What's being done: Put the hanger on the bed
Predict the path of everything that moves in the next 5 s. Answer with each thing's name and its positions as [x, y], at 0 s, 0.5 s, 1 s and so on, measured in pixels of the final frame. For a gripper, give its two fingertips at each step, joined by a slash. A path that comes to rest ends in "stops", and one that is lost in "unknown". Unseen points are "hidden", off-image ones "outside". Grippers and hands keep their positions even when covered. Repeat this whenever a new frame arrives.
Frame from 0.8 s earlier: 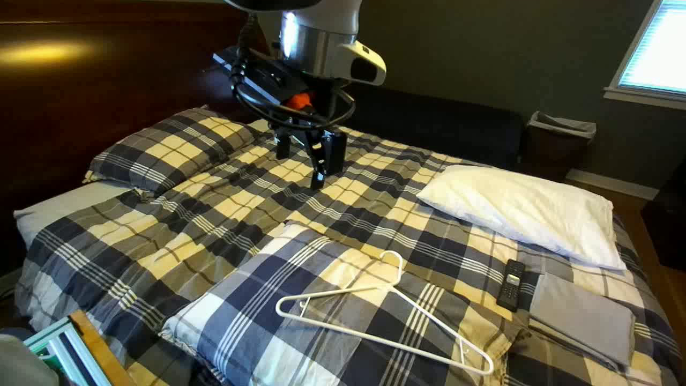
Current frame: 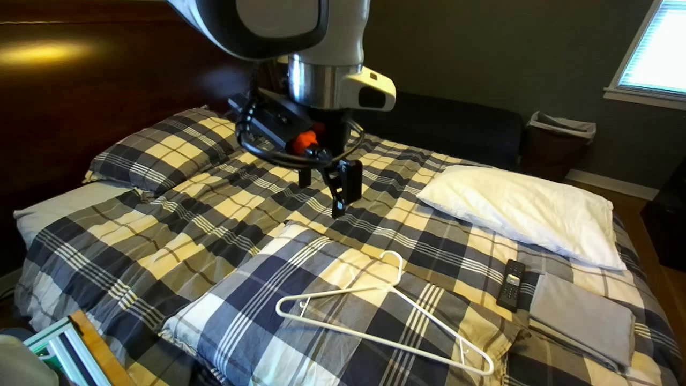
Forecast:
white plastic hanger: [388, 315] [388, 315] [388, 315] [388, 315] [390, 314] [389, 306] [370, 244] [303, 168] [268, 138] [245, 152] [230, 173]
gripper: [338, 216]/[307, 189] [342, 286]/[317, 251] [338, 321]/[323, 280] [335, 309]/[325, 274] [333, 307]/[328, 292] [335, 298]/[333, 295] [333, 260]/[330, 258] [280, 173]/[277, 172] [234, 149]/[231, 149] [220, 160]/[217, 159] [206, 201]/[203, 201]

